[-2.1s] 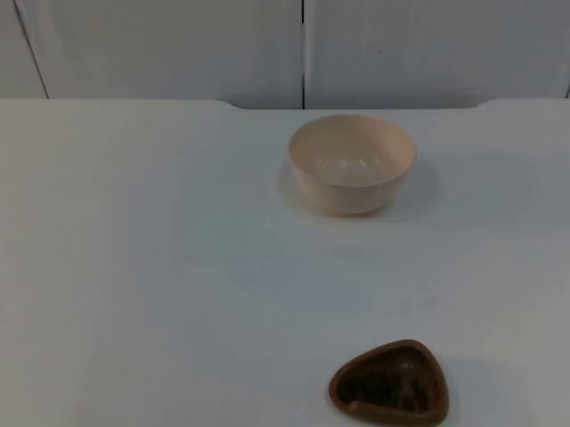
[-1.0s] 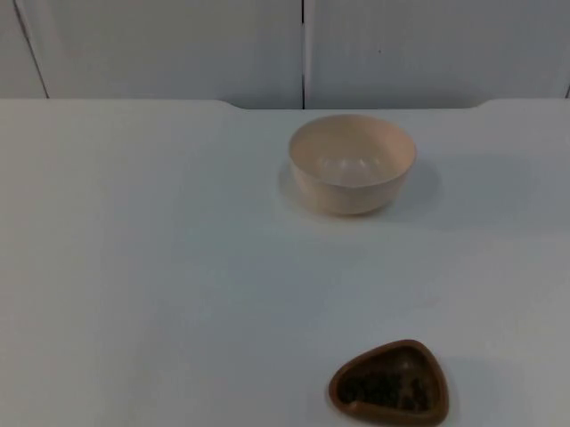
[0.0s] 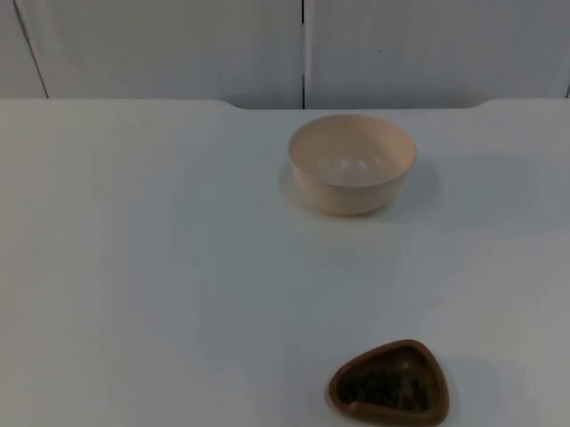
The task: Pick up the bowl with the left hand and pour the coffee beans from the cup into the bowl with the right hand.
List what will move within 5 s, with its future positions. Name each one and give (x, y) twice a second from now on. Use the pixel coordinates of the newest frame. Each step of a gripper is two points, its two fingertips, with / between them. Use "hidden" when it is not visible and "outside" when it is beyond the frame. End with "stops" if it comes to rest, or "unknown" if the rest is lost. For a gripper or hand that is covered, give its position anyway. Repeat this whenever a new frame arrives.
beige bowl: (352, 164) (352, 164) (352, 164) (352, 164) (352, 164) (352, 164) (352, 163) (351, 163) (351, 158) (352, 149) (352, 134)
robot's left gripper: outside outside outside outside (190, 16)/outside (234, 84)/(313, 66) (251, 124)/(321, 108) (250, 179)/(315, 161) (257, 179)/(319, 157) (282, 170)/(304, 161) (296, 141)/(297, 140)

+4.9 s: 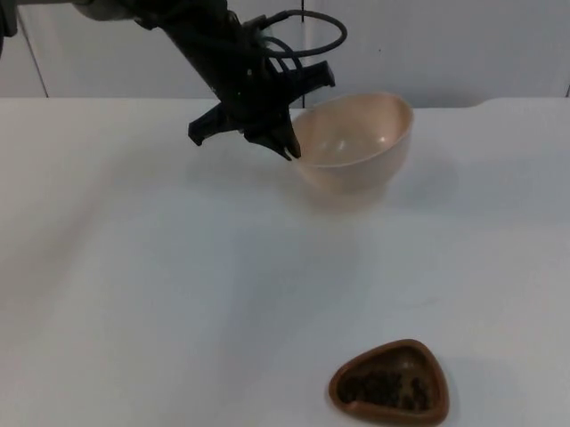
beige bowl: (353, 142) (345, 110) (311, 122) (269, 160) (240, 218) (211, 276) stops
robot's left gripper: (295, 151)/(296, 151) (273, 109)/(274, 109) (245, 113)/(246, 112) (181, 170)/(182, 170) (132, 260)/(133, 260) stops
robot's right gripper: outside outside outside outside outside outside outside outside outside outside (443, 312)/(553, 287)

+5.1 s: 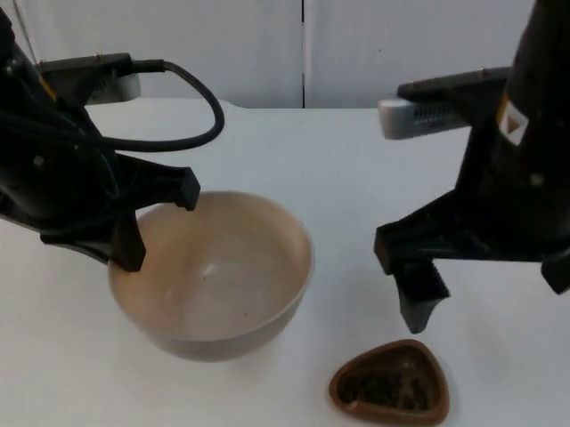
beige bowl: (211, 276) (212, 273) (213, 270) (213, 270) (213, 270) (214, 268) (214, 266) (216, 264) (217, 264) stops
robot's left gripper: (132, 260)/(134, 260) (133, 259)/(134, 259) (134, 256)/(135, 256) (134, 256)/(135, 256) (134, 256)/(135, 256) (135, 255)/(136, 255) (135, 254)/(137, 254) (137, 252)/(138, 252) (139, 252)/(141, 252) stops
robot's right gripper: (425, 317)/(533, 291) (418, 360)/(524, 343) (425, 365)/(530, 358) (421, 359)/(526, 352) (409, 379)/(505, 369) (397, 378)/(479, 370) (406, 375)/(482, 365) (410, 390)/(485, 381) (408, 385)/(478, 375) (408, 383)/(475, 374) (411, 387)/(477, 379)

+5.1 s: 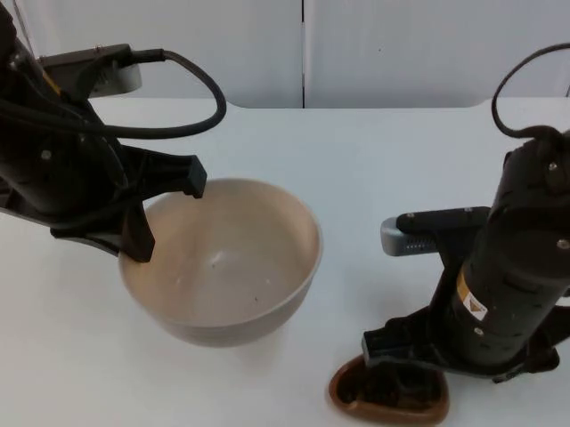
beige bowl: (221, 262) (221, 261) (222, 259) (222, 259) (222, 259) (222, 259) (249, 274) (258, 276) stops
brown triangular cup: (392, 384) (393, 380) (407, 357) (467, 285) (512, 131) (506, 25) (467, 25) (396, 98) (370, 81) (350, 64) (327, 53)
coffee beans: (381, 391) (380, 387) (391, 364) (448, 293) (489, 142) hidden (427, 38) (369, 113) (346, 105) (326, 95) (304, 90)
robot's left gripper: (142, 252)/(143, 252) (143, 251)/(144, 251) (143, 250)/(144, 250) (143, 250)/(144, 250) (143, 250)/(145, 250) (143, 250)/(145, 250) (174, 262)/(175, 262) (179, 261)/(180, 261) stops
robot's right gripper: (412, 385)/(478, 378) (419, 377)/(449, 374) (425, 365)/(436, 364) (489, 284)/(501, 283) (545, 115)/(558, 113) outside (504, 5)/(517, 3) (405, 89)/(416, 82) (384, 32)/(393, 20) outside outside

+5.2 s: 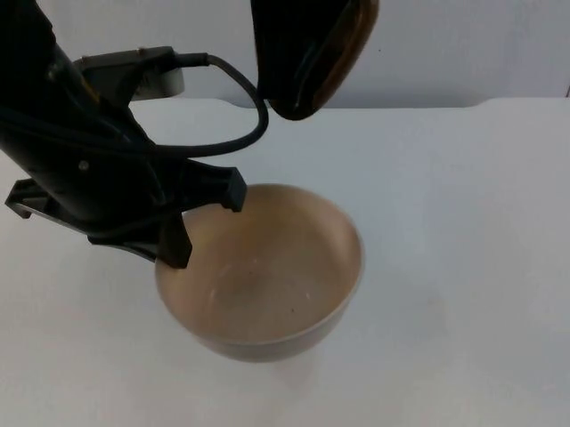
beige bowl: (260, 272) (260, 272) (260, 272) (260, 272) (260, 271) (260, 269) (261, 266) (260, 268) (255, 291) (250, 314) (246, 329)
brown triangular cup: (318, 48) (298, 28) (294, 26) (314, 50) (335, 74) (360, 80) (389, 74) (415, 84) (431, 159) (446, 234) (455, 279)
coffee beans: (295, 88) (275, 205) (262, 282) (260, 298) (257, 314) (257, 318) (258, 315) (257, 317) (249, 338) (242, 359) (238, 372)
robot's left gripper: (180, 259)/(181, 259) (180, 258)/(181, 258) (180, 258)/(182, 258) (181, 258)/(182, 258) (181, 258)/(182, 258) (181, 257)/(182, 257) (182, 255)/(183, 255) (183, 248)/(185, 248) (183, 302)/(185, 302) (178, 308)/(179, 308) (178, 307)/(180, 307)
robot's right gripper: outside outside outside outside (332, 18)/(337, 3) (367, 53)/(376, 42) (387, 73)/(396, 67) (452, 69)/(462, 65) (506, 163)/(516, 161) (487, 251)/(496, 250) (478, 275)/(486, 273)

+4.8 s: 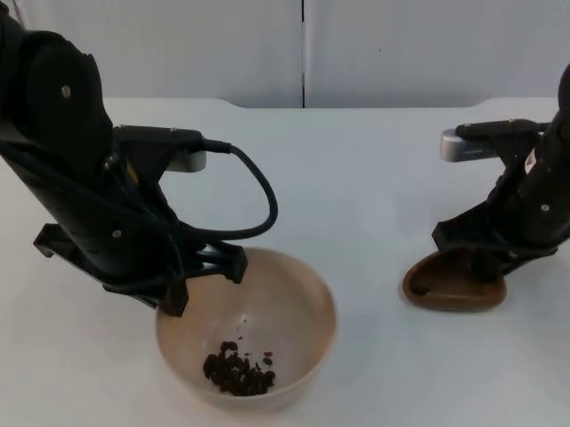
robot's left gripper: (178, 307)/(180, 307) (178, 307)/(179, 307) (140, 302)/(218, 314) (134, 252)/(223, 262) (102, 99)/(205, 99) outside outside outside outside outside outside
robot's right gripper: (479, 274)/(488, 273) (474, 276)/(489, 273) (456, 280)/(507, 271) (473, 188)/(528, 180) (538, 47)/outside outside outside outside outside outside outside

